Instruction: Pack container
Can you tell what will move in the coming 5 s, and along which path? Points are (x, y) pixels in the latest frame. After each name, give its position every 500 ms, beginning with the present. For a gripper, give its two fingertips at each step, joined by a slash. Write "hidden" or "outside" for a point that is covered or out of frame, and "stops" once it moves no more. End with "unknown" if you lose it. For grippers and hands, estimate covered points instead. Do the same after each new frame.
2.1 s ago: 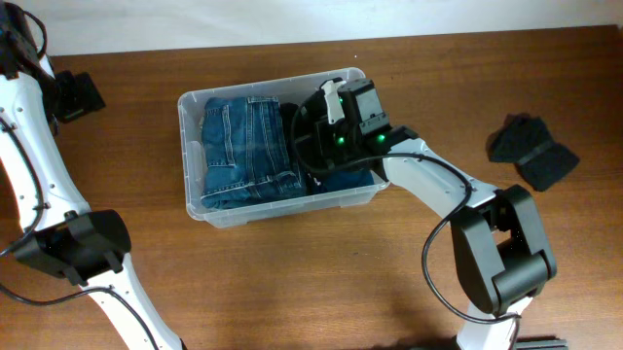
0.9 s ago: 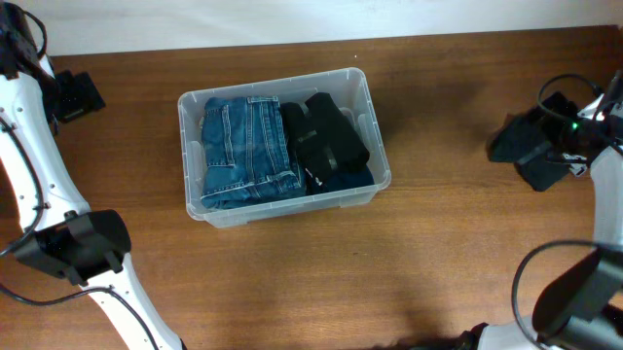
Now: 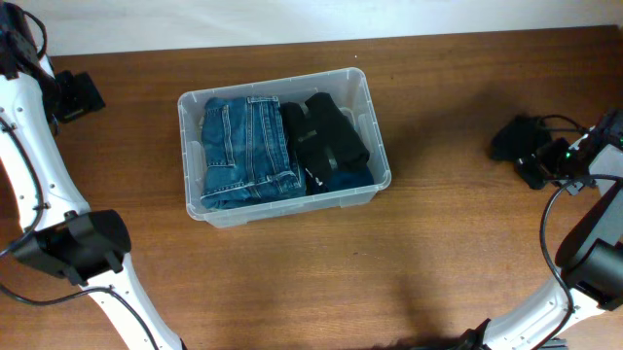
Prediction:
black taped cloth bundle: (527, 150) (508, 139) (378, 105) (288, 120) (257, 152) (259, 165) (258, 162) (258, 158) stops
right gripper: (526, 159)/(525, 150) (514, 145)/(514, 136) (386, 99)/(386, 87) (286, 121)/(289, 109) (250, 150)/(255, 140) (250, 159)/(256, 148) (250, 157)/(256, 146) (251, 156)/(257, 144) (312, 133)/(314, 98) (449, 130)/(440, 87) (493, 168)/(509, 126)

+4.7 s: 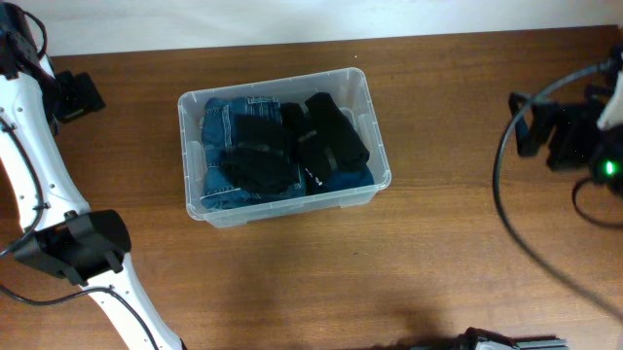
left gripper: (56, 132)/(47, 97) (56, 132)/(47, 97) (56, 132)/(47, 97) (56, 132)/(47, 97) (56, 132)/(47, 97) (56, 132)/(47, 97) (56, 132)/(47, 97) outside outside (115, 85)/(45, 87) (154, 165)/(94, 178)
right gripper: (520, 152)/(512, 95) (474, 179)/(507, 146) (436, 203)/(500, 189) (429, 208)/(489, 200) stops

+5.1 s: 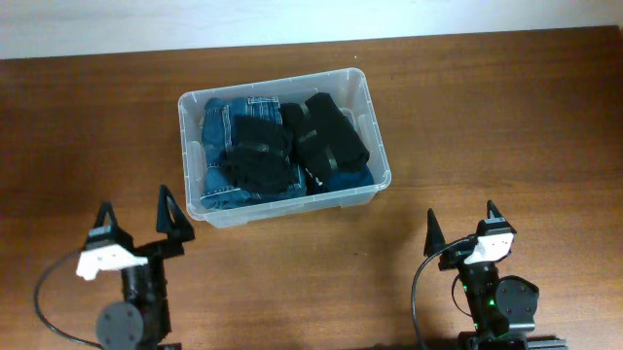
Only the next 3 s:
left gripper: (164, 185)/(106, 201) (170, 204)/(115, 218) (180, 212)/(126, 225) (189, 218)/(135, 229) stops

